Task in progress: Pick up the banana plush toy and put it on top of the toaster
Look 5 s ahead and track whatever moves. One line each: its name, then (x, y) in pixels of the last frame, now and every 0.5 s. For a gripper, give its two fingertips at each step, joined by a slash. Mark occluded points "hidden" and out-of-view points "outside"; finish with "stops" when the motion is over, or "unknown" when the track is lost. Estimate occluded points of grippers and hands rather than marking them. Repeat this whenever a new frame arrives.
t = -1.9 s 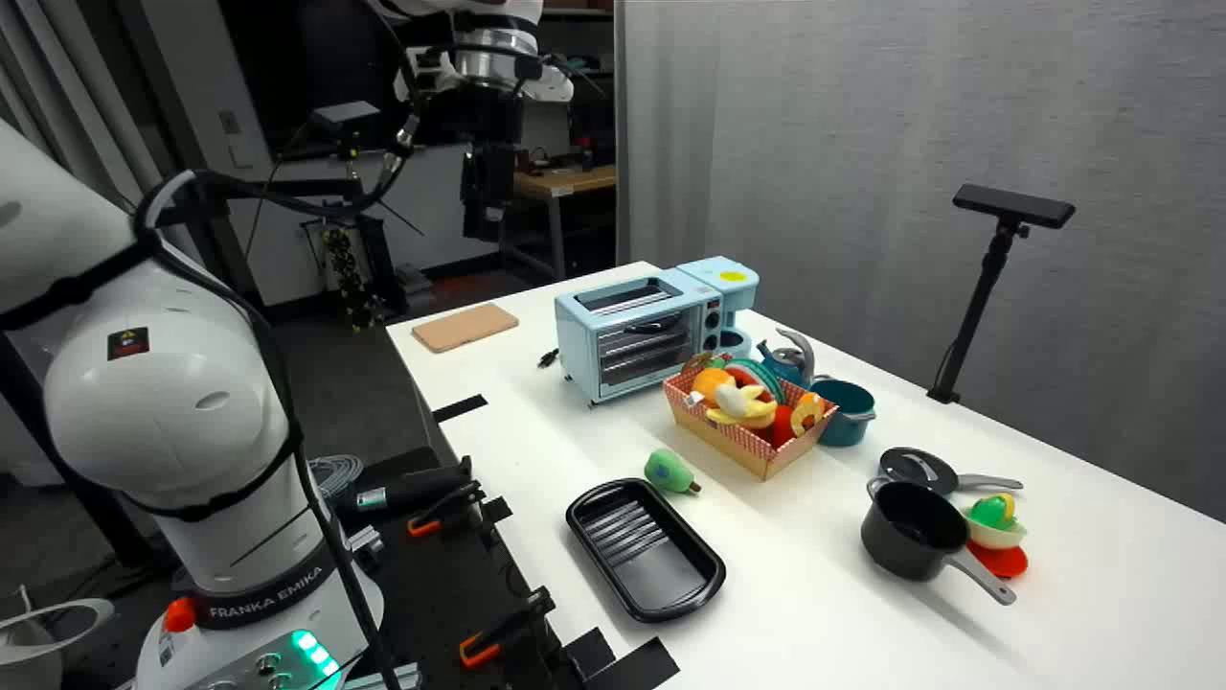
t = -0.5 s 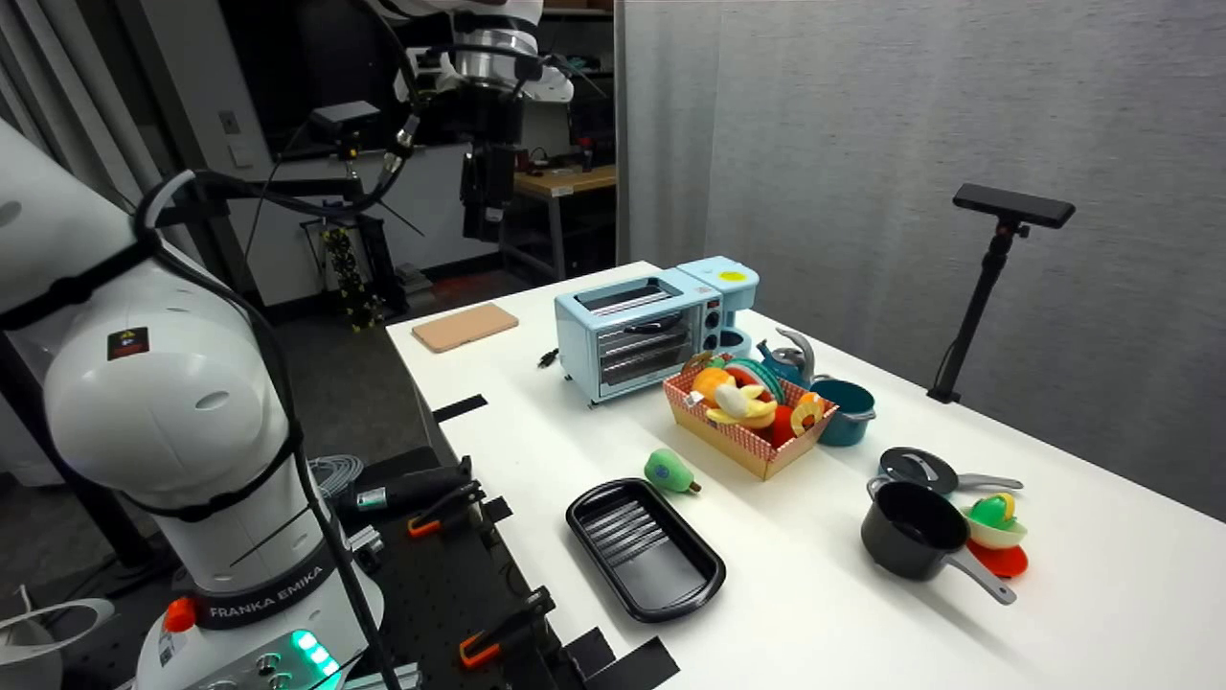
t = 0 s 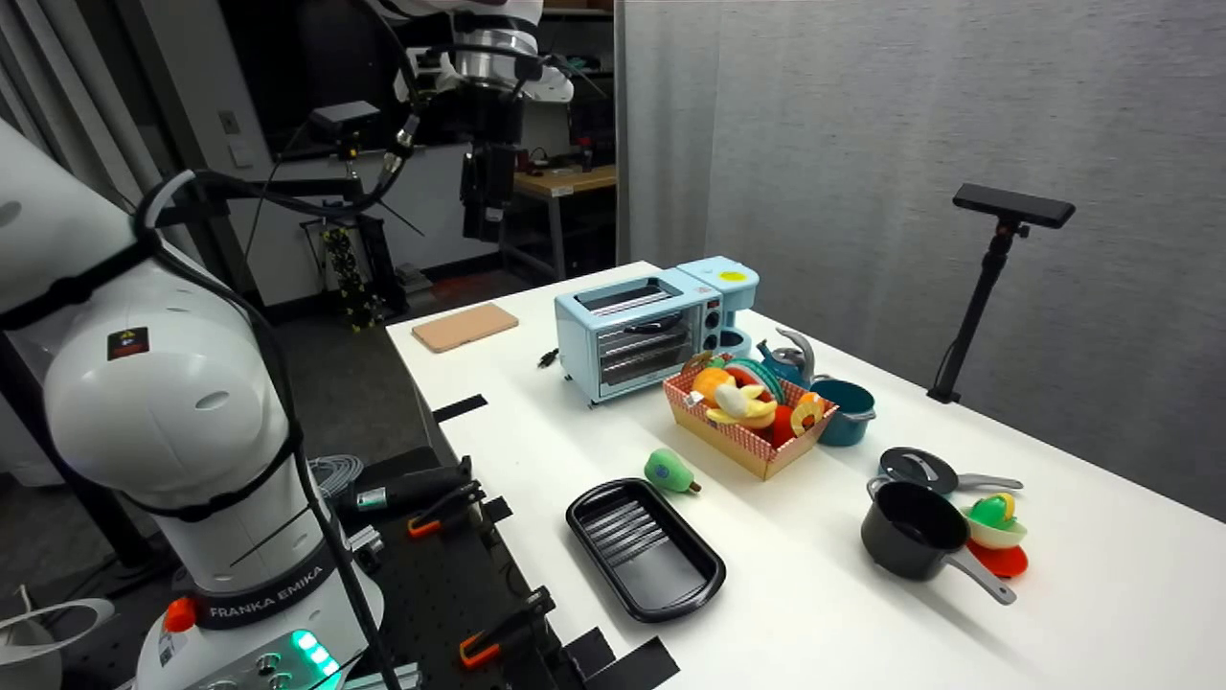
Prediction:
gripper: (490, 242)/(474, 239) (490, 242)/(474, 239) (490, 242)/(474, 239) (504, 247)/(486, 244) (549, 264)/(529, 260) (602, 280)/(577, 275) (654, 288)/(619, 283) (680, 298)/(638, 292) (699, 305)/(655, 299) (716, 310)/(669, 308) (718, 317)/(672, 314)

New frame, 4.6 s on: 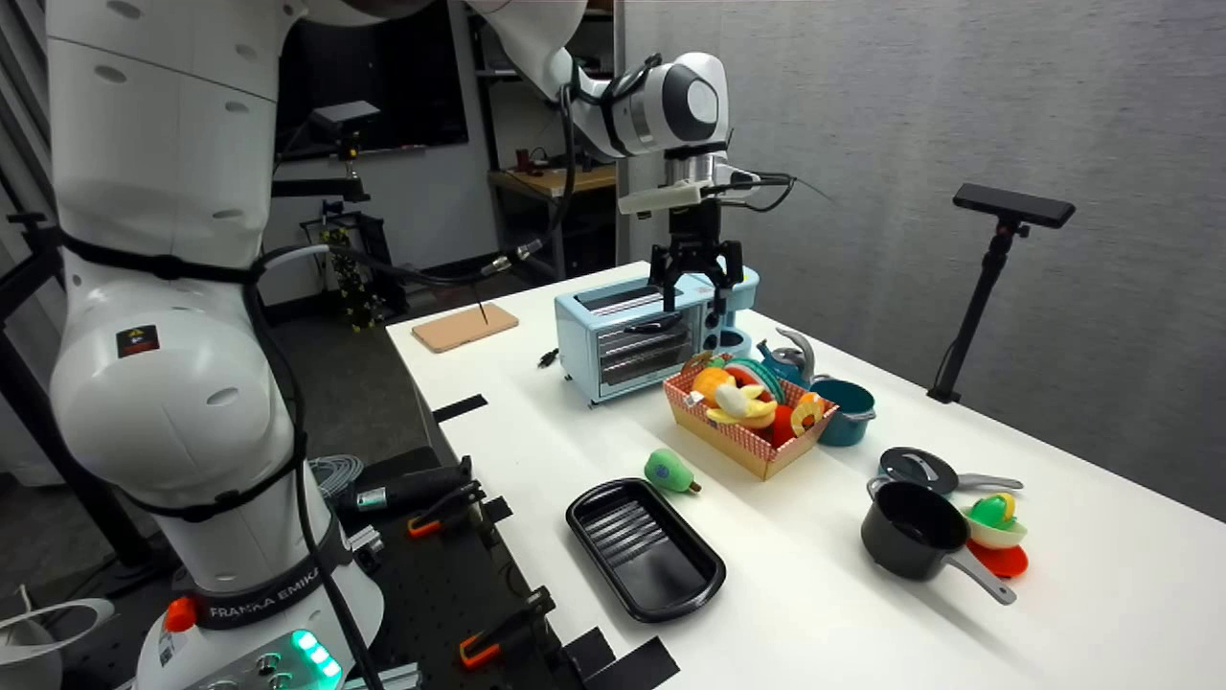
yellow banana plush toy: (741, 404) (741, 404) (741, 404) (741, 404) (741, 404) (741, 404) (741, 404) (741, 404) (742, 405) (740, 401) (725, 376)
gripper: (718, 314)/(671, 311) (718, 317)/(672, 314) (731, 326)/(685, 322) (743, 355)/(695, 349) (755, 373)/(707, 363) (756, 385)/(709, 373) (753, 396)/(706, 383) (755, 400)/(709, 386) (752, 407)/(712, 393) (738, 408)/(724, 404) (726, 393)/(721, 391)

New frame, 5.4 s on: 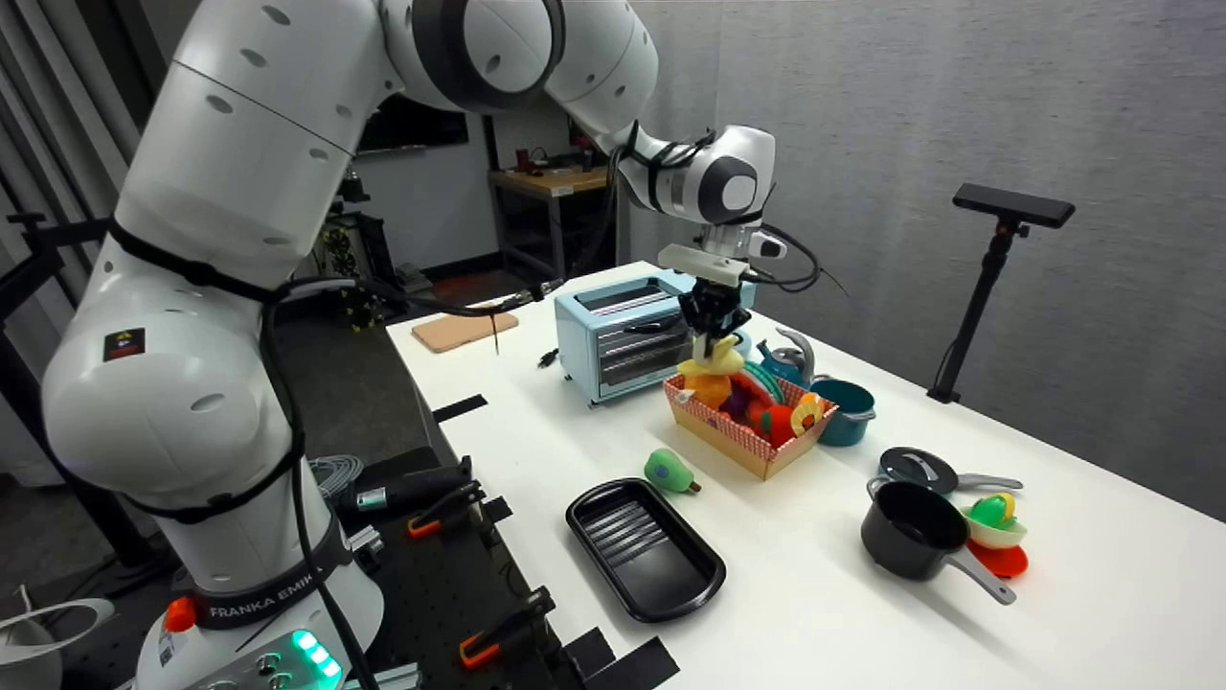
yellow banana plush toy: (713, 357) (695, 326) (669, 309) (657, 305) (645, 301) (636, 295) (635, 287) (637, 289) (632, 299) stops
gripper: (706, 355)/(702, 353) (688, 323)/(683, 322) (661, 307)/(657, 306) (635, 295)/(631, 294) (636, 295)/(632, 294) (632, 293)/(628, 292) (631, 279)/(627, 279) (632, 287)/(627, 286) (644, 286)/(614, 284) (653, 277)/(610, 274) (652, 278)/(610, 275)

